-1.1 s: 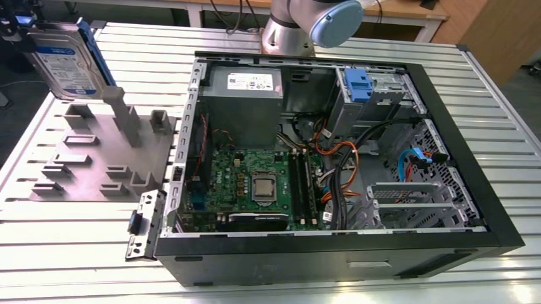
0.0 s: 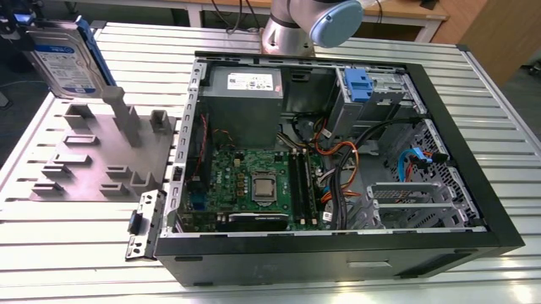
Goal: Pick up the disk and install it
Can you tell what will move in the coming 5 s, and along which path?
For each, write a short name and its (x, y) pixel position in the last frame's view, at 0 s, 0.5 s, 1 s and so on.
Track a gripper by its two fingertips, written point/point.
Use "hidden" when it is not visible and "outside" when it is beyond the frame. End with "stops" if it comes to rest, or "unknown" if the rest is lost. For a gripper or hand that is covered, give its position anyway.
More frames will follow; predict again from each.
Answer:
hard disk in blue caddy: (66, 60) (65, 58) (64, 57) (64, 57) (63, 56) (63, 54) (62, 52) (61, 51) (59, 48) stops
gripper: (38, 37)/(30, 48) (38, 37)/(29, 47) (36, 34)/(28, 45) (36, 34)/(28, 44) (35, 33)/(27, 43) (35, 32)/(27, 43) (34, 31)/(26, 41) (32, 27)/(23, 37) (29, 23)/(21, 34) stops

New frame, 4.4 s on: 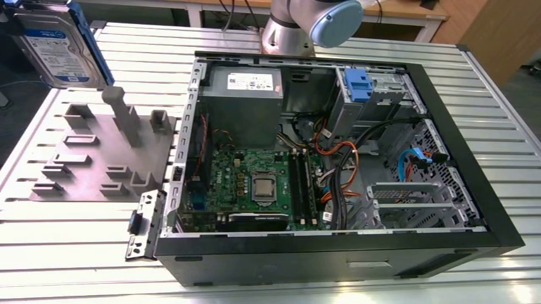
hard disk in blue caddy: (58, 46) (57, 45) (57, 44) (56, 43) (55, 42) (54, 42) (53, 39) (51, 35) (48, 31) (45, 25) (44, 23)
gripper: (29, 22)/(20, 33) (28, 21)/(19, 32) (27, 20)/(18, 30) (27, 19)/(18, 29) (25, 17)/(16, 27) (25, 17)/(16, 27) (23, 14)/(14, 24) (20, 8)/(11, 19) (17, 4)/(8, 14) outside/(4, 8) outside/(1, 4)

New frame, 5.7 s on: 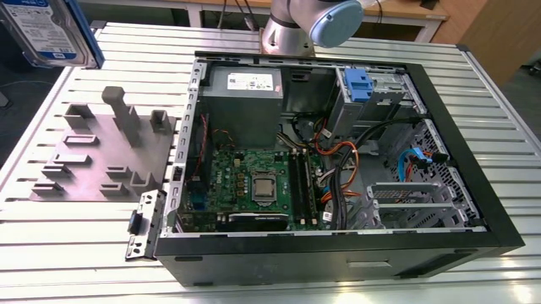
hard disk in blue caddy: (41, 19) (39, 16) (38, 13) (35, 9) (32, 5) (29, 3) stops

